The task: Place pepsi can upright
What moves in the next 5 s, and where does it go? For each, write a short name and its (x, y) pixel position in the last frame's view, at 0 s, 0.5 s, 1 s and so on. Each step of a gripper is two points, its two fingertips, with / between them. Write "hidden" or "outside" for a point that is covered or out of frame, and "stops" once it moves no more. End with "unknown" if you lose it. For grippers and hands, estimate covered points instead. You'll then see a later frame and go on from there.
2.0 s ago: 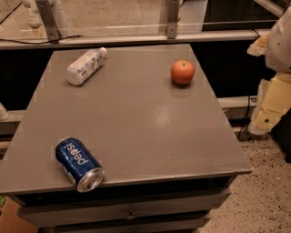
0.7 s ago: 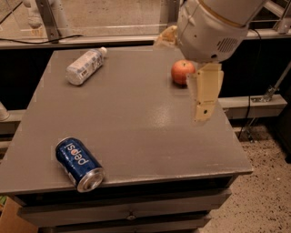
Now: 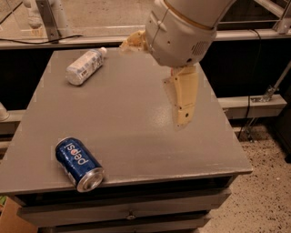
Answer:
robot gripper with yellow fingers: (121, 51)/(181, 128) (104, 72)/(172, 133) (87, 93)/(163, 137) (66, 113)/(151, 142) (38, 130)/(130, 150) (26, 141)/(124, 157) (21, 146)/(122, 159) (14, 160)/(115, 154) (6, 173)/(107, 148) (9, 182)/(103, 143) (15, 188)/(103, 141)

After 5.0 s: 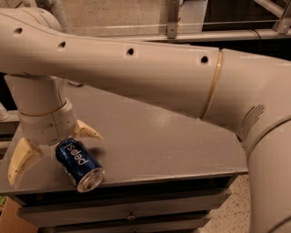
blue pepsi can: (79, 164) (78, 166) (75, 172) (72, 176) (68, 160) (65, 147) (66, 153) (76, 134) (76, 103) (77, 98) (78, 93)
robot gripper with yellow fingers: (15, 188)/(103, 141) (27, 192)/(103, 148) (50, 193)/(95, 165) (56, 194)/(93, 170) (54, 179)/(90, 156) (50, 167)/(87, 144) (51, 172)/(89, 147) (66, 156)/(99, 133) (73, 124)/(99, 101) (72, 117)/(93, 95) (72, 109)/(88, 89)

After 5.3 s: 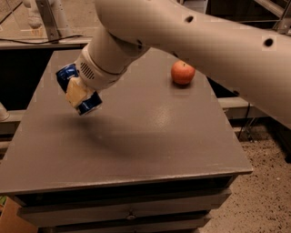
blue pepsi can: (79, 89) (80, 75) (80, 66) (84, 71) (86, 75) (88, 77) (96, 78) (112, 86) (127, 94) (140, 97) (154, 101)
robot gripper with yellow fingers: (72, 104)/(84, 85) (73, 90)/(82, 73) (75, 80)/(84, 63) (81, 86)/(88, 68) (84, 90)/(90, 70) (89, 93)/(93, 72) (100, 95)/(101, 73) (115, 103)/(115, 80) (130, 111)/(130, 86) (142, 114)/(143, 89) (154, 118)/(156, 92)

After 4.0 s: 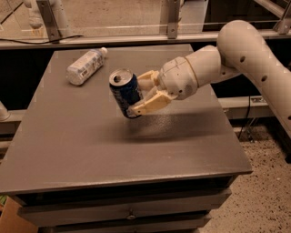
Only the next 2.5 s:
blue pepsi can: (127, 94) (140, 97) (154, 101) (168, 104) (179, 110) (188, 113)
robot gripper with yellow fingers: (130, 111)/(130, 86) (142, 114)/(143, 89) (154, 118)/(156, 92) (166, 121)/(170, 95) (176, 127)/(182, 99) (190, 139)/(183, 96)

